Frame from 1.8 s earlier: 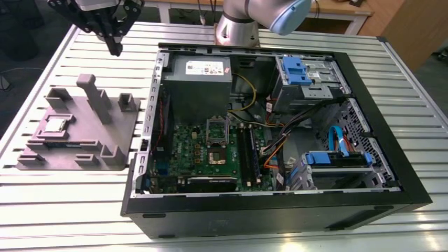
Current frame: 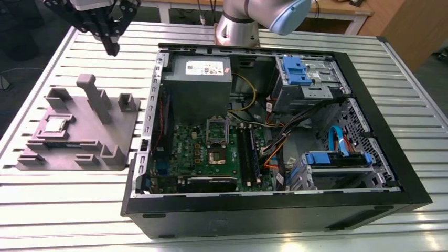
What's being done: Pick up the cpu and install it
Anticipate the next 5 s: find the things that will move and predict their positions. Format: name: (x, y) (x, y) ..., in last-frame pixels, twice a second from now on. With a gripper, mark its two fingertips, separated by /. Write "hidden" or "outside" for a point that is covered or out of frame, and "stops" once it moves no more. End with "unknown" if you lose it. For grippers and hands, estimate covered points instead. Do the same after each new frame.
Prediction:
gripper: (116, 55)/(115, 55) (115, 55)/(115, 55) (114, 55)/(114, 55) (113, 55)/(113, 55) (113, 55)/(112, 55) (111, 55)/(111, 55) (110, 55)/(110, 55) stops

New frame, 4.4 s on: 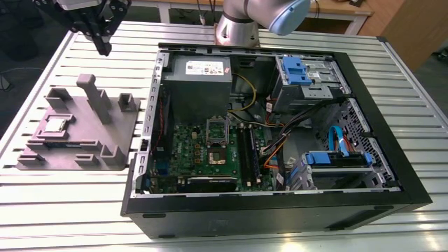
gripper: (108, 55)/(107, 55) (107, 55)/(106, 55) (106, 55)/(106, 55) (105, 55)/(105, 55) (104, 55)/(104, 55) (103, 55)/(103, 55) (102, 55)/(102, 55) (102, 55)/(101, 55) (100, 55)/(100, 55) stops

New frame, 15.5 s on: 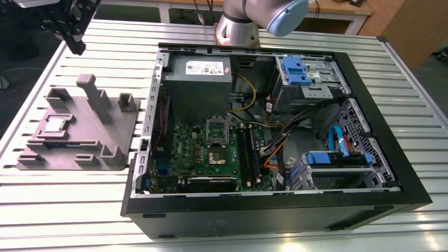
gripper: (82, 55)/(81, 55) (81, 55)/(81, 55) (81, 55)/(80, 55) (80, 55)/(80, 55) (76, 55)/(76, 55) (75, 55)/(75, 55) (74, 55)/(74, 55) (70, 55)/(70, 55) (68, 55)/(67, 55) (66, 55)/(65, 55) (64, 55)/(64, 55)

